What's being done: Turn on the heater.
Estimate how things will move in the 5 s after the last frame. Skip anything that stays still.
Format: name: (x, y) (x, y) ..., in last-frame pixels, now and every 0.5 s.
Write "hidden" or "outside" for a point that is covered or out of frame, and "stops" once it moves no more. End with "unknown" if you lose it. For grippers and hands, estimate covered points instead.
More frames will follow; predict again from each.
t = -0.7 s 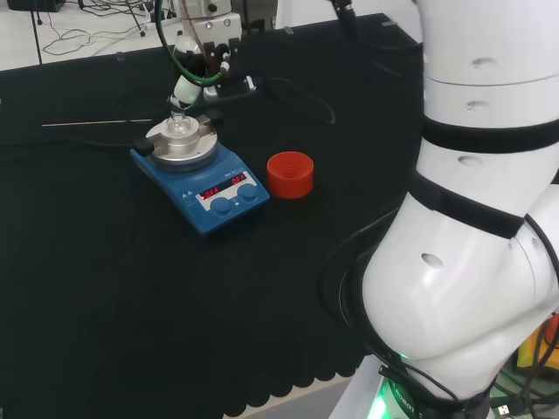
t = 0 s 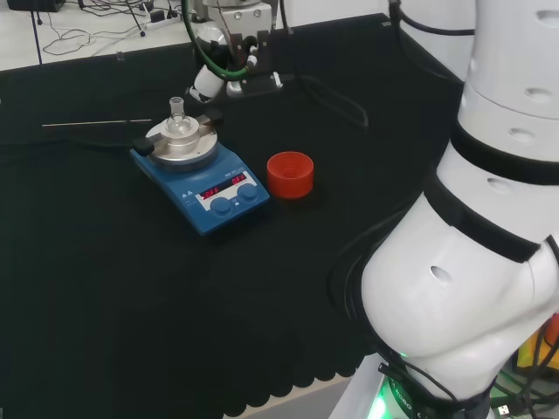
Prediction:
robot's hand: (198, 82) (225, 101) (243, 132) (245, 144) (251, 146) (253, 155) (262, 157) (264, 168) (262, 180) (251, 196) (249, 204)

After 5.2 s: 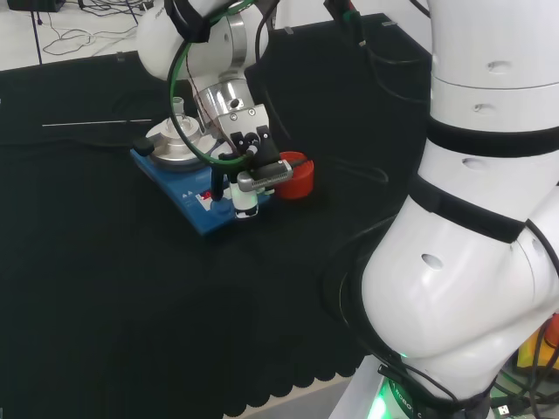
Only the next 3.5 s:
robot's hand: (247, 203) (245, 200) (251, 201) (251, 202) (253, 202) (252, 205) (251, 204) (247, 185)

